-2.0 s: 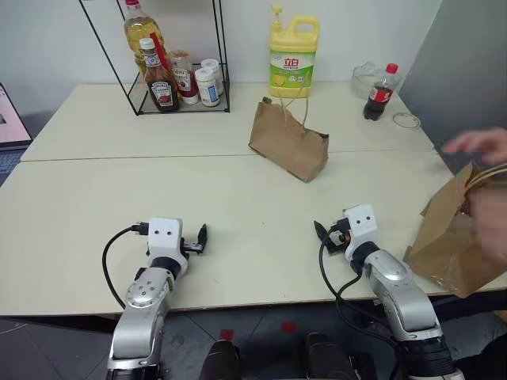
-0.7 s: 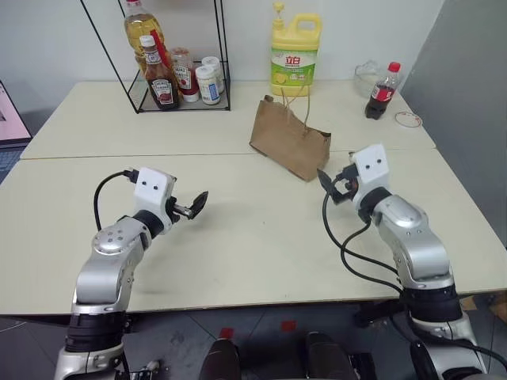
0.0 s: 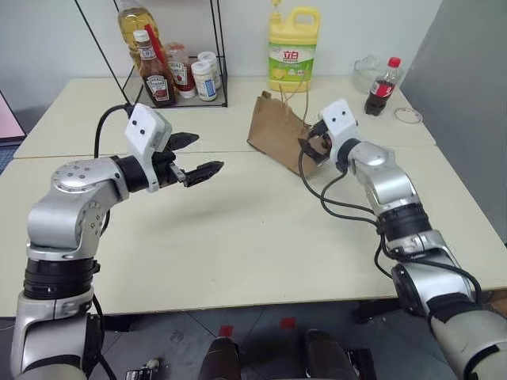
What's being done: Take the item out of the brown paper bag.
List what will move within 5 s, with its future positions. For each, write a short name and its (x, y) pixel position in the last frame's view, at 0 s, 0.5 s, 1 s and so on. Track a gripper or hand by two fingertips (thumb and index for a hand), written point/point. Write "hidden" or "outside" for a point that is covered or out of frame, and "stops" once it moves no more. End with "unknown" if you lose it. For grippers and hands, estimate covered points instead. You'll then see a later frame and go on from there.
small brown paper bag: (288, 138) (288, 138) (288, 138) (288, 138) (288, 138) (282, 138) (268, 139) (250, 142) (220, 146) (203, 155) (206, 162)
left gripper: (223, 163)/(199, 137) (222, 161)/(196, 135) (221, 159)/(194, 133) (220, 155)/(192, 130) (216, 153)/(187, 127) (213, 156)/(183, 131) (213, 162)/(182, 140) (210, 169)/(178, 147) (206, 180)/(173, 162) (203, 193)/(170, 177) (204, 191)/(172, 175)
right gripper: (299, 139)/(325, 123) (291, 129)/(318, 112) (284, 118)/(311, 101) (279, 105)/(309, 92) (278, 92)/(300, 87) (273, 89)/(279, 86) (256, 76)/(261, 72) (236, 64)/(239, 61) (198, 56)/(201, 53) (179, 79)/(182, 76) (190, 94)/(193, 91)

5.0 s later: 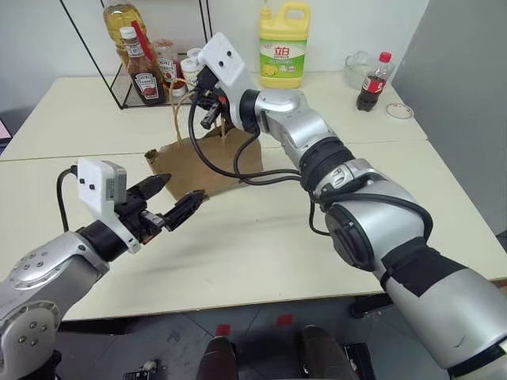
small brown paper bag: (206, 162) (209, 164) (207, 164) (212, 164) (223, 169) (224, 170) (234, 169) (234, 181) (238, 196) (241, 208) (241, 208)
left gripper: (204, 191)/(172, 175) (207, 190)/(174, 174) (206, 187)/(173, 171) (205, 186)/(172, 169) (204, 186)/(171, 169) (195, 177)/(166, 156) (193, 102)/(160, 80) (207, 145)/(186, 122) (217, 194)/(210, 161) (220, 245)/(231, 203) (238, 268)/(253, 226)
right gripper: (190, 94)/(193, 91) (193, 103)/(196, 99) (187, 102)/(190, 98) (188, 104)/(192, 98) (199, 117)/(209, 105) (241, 147)/(254, 114) (287, 194)/(312, 173) (301, 196)/(328, 177) (312, 189)/(340, 170) (318, 192)/(345, 172) (312, 218)/(332, 192)

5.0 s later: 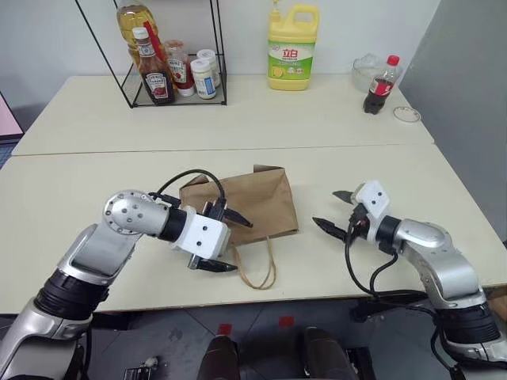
small brown paper bag: (241, 208) (241, 208) (242, 202) (243, 199) (243, 197) (242, 191) (245, 187) (244, 182) stops
left gripper: (238, 268)/(253, 226) (267, 259)/(272, 230) (262, 199)/(262, 195) (261, 188)/(261, 184) (259, 175)/(258, 171) (249, 116)/(247, 113) stops
right gripper: (312, 218)/(332, 192) (319, 252)/(334, 221) (299, 278)/(298, 237) (262, 279)/(258, 244) (261, 260)/(261, 256) (261, 263)/(261, 260) (276, 270)/(271, 251) (315, 259)/(311, 230) (286, 230)/(285, 208) (255, 204)/(254, 190) (223, 177)/(224, 172)

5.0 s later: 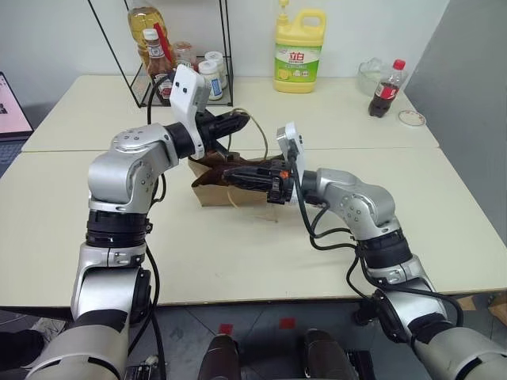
small brown paper bag: (244, 180) (244, 178) (244, 176) (244, 176) (246, 178) (243, 176) (247, 178) (257, 181) (268, 184) (269, 176) (269, 177)
orange soda bottle: (244, 188) (245, 186) (245, 183) (247, 183) (250, 187) (249, 184) (254, 183) (264, 156) (273, 129) (352, 49) (367, 123)
left gripper: (250, 117)/(248, 114) (251, 118)/(248, 115) (253, 119)/(251, 116) (258, 121)/(255, 118) (258, 120)/(256, 117) (260, 121)/(257, 118) (257, 120)/(255, 117) (246, 123)/(244, 120) (234, 125)/(232, 122) stops
right gripper: (223, 177)/(224, 172) (229, 179)/(233, 169) (236, 185)/(243, 169) (238, 187)/(243, 167) (241, 198)/(240, 170) (236, 195)/(235, 170) (243, 196)/(242, 170) (261, 174)/(266, 140) (278, 152)/(290, 109) (336, 80)/(375, 55) (360, 143)/(381, 117)
hand on the left: outside outside (9, 141)/(27, 136) (5, 162)/(17, 148) outside outside outside outside outside outside outside

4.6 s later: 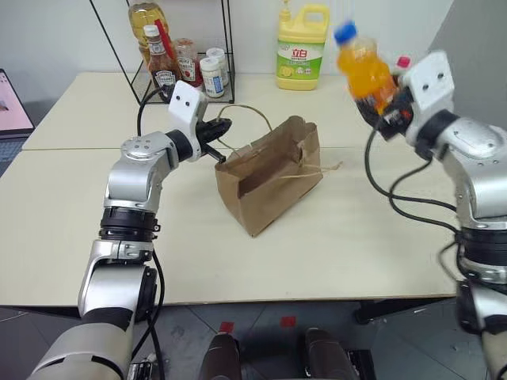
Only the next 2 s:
small brown paper bag: (269, 176) (269, 178) (270, 180) (276, 184) (280, 184)
orange soda bottle: (368, 74) (367, 135) (365, 183) (366, 184) (370, 186)
left gripper: (232, 123)/(230, 120) (233, 125)/(231, 122) (234, 127)/(229, 122) (228, 141)/(206, 129) (191, 191)/(159, 184)
right gripper: (355, 99)/(391, 76) (361, 154)/(379, 127) (365, 199)/(372, 168) (360, 202)/(381, 174) (353, 210)/(391, 198)

